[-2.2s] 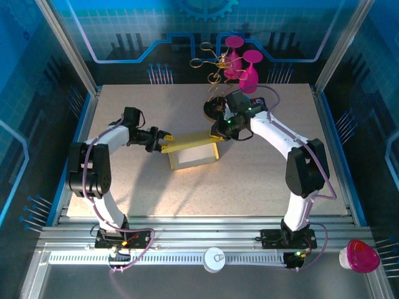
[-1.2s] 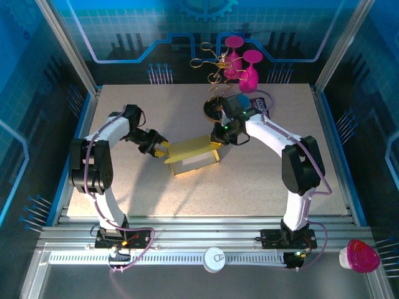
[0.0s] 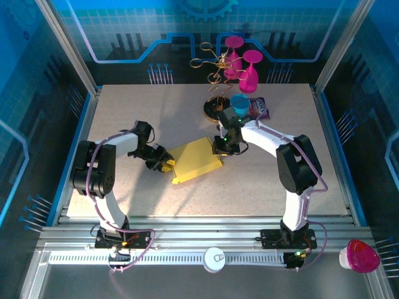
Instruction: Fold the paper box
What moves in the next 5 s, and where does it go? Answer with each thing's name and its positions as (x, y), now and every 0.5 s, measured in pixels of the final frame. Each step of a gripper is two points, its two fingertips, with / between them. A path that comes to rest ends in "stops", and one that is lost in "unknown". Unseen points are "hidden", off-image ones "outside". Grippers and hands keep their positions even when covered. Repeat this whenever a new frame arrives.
yellow paper box: (195, 160) (193, 158) (192, 159) (190, 162) (190, 163) (191, 159) (192, 156) (196, 152) (203, 148) (208, 145) (209, 146)
robot's left gripper: (171, 168)/(174, 165) (172, 167)/(173, 166) (171, 169)/(171, 168) (168, 173)/(168, 173) (168, 171)/(168, 171) (171, 169)/(171, 169) (172, 165)/(172, 165) (162, 142)/(170, 129) (162, 148)/(168, 130) (182, 156)/(185, 135) (196, 155)/(196, 140)
robot's right gripper: (215, 154)/(221, 154) (217, 152)/(226, 154) (212, 152)/(221, 153) (208, 153)/(217, 155) (208, 158)/(216, 160) (205, 158)/(212, 161) (205, 156)/(209, 158) (206, 151)/(210, 155) (220, 143)/(222, 150) (224, 143)/(225, 150) (224, 143)/(225, 151)

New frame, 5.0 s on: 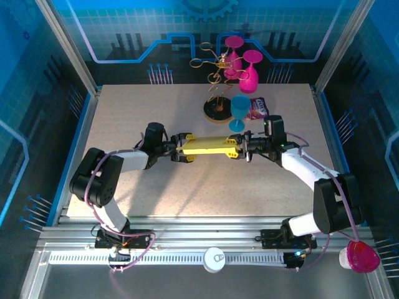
yellow paper box: (209, 146) (209, 144) (208, 149) (194, 155) (187, 163) stops
robot's left gripper: (196, 155)/(196, 140) (198, 149)/(197, 138) (196, 152)/(195, 145) (178, 163)/(178, 156) (170, 173)/(170, 166) stops
robot's right gripper: (224, 143)/(225, 151) (223, 141)/(224, 148) (224, 140)/(225, 153) (234, 127)/(241, 139) (219, 150)/(225, 148) (216, 157)/(221, 154) (214, 157)/(218, 155) stops

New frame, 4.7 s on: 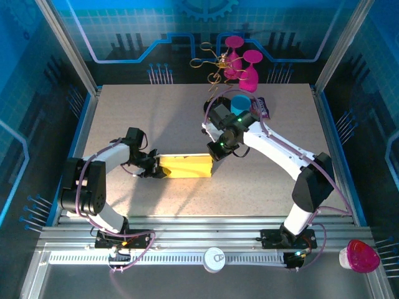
robot's right gripper: (214, 157)/(215, 156) (214, 156)/(214, 156) (213, 156)/(214, 156) (213, 157)/(213, 157) (213, 157)/(213, 157) (213, 158)/(213, 158) (218, 162)/(218, 163) (212, 149)/(219, 150) (209, 150)/(214, 149) stops

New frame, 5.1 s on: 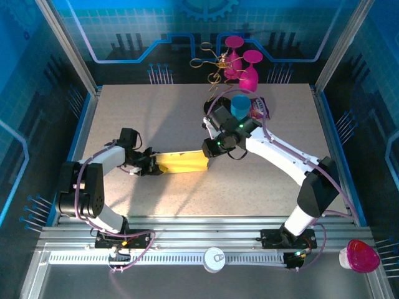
robot's left gripper: (166, 170)/(166, 163) (166, 170)/(166, 163) (166, 169)/(166, 163) (166, 169)/(166, 163) (166, 169)/(166, 163) (166, 169)/(165, 158) (164, 166)/(163, 158) (164, 166)/(163, 158) (154, 169)/(151, 151) (133, 136)/(136, 133) (141, 146)/(150, 147)

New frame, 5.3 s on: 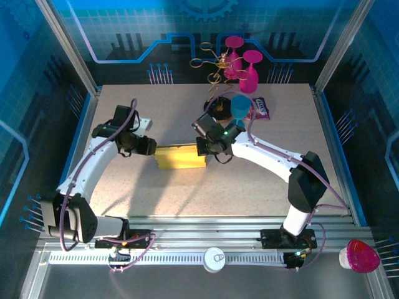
robot's left gripper: (144, 147)/(153, 149) (150, 147)/(154, 148) (152, 148)/(153, 148) (154, 150)/(155, 150) (156, 153)/(156, 153) (158, 154)/(158, 154) (159, 158)/(159, 158) (160, 158)/(160, 157) (160, 159)/(160, 159) (158, 154)/(162, 149) (153, 166)/(155, 153)

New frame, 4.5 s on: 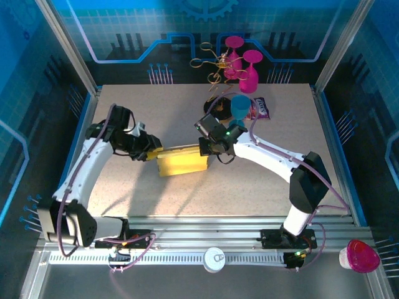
robot's left gripper: (158, 154)/(162, 149) (154, 166)/(155, 154) (156, 163)/(152, 146) (161, 159)/(158, 147) (160, 159)/(159, 151) (160, 158)/(159, 152) (160, 158)/(159, 152) (160, 158)/(159, 152) (160, 158)/(159, 152) (160, 158)/(159, 152) (160, 163)/(158, 149)
robot's right gripper: (208, 147)/(208, 147) (207, 147)/(207, 147) (207, 148)/(207, 148) (206, 149)/(207, 149) (206, 149)/(207, 149) (207, 150)/(207, 150) (207, 154)/(212, 154) (207, 140)/(218, 148) (206, 142)/(208, 156) stops

